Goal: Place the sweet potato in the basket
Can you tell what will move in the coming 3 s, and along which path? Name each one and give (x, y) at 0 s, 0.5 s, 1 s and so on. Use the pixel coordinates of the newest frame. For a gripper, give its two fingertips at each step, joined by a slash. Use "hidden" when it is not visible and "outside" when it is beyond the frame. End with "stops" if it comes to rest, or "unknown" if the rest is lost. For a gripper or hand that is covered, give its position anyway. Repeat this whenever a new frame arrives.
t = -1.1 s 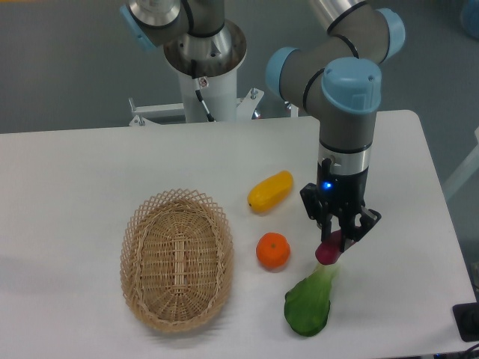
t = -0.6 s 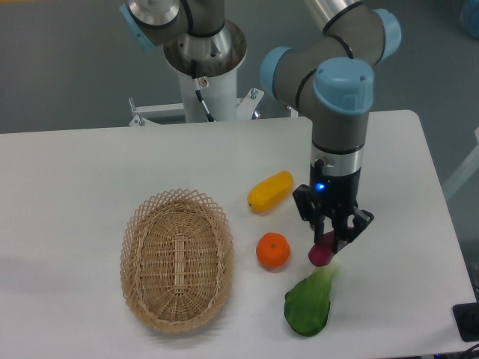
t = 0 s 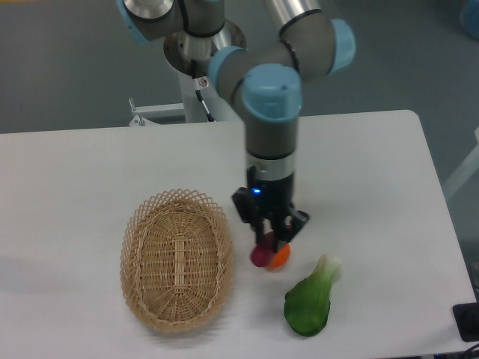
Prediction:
purple sweet potato: (263, 249) (198, 254) (180, 255) (176, 260) (176, 267) stops
gripper: (278, 262)/(264, 256) (211, 267)/(199, 260) (177, 271)/(167, 263) (177, 273)/(166, 263) (185, 286)/(156, 262) (269, 280)/(231, 259) (356, 233)/(318, 209)

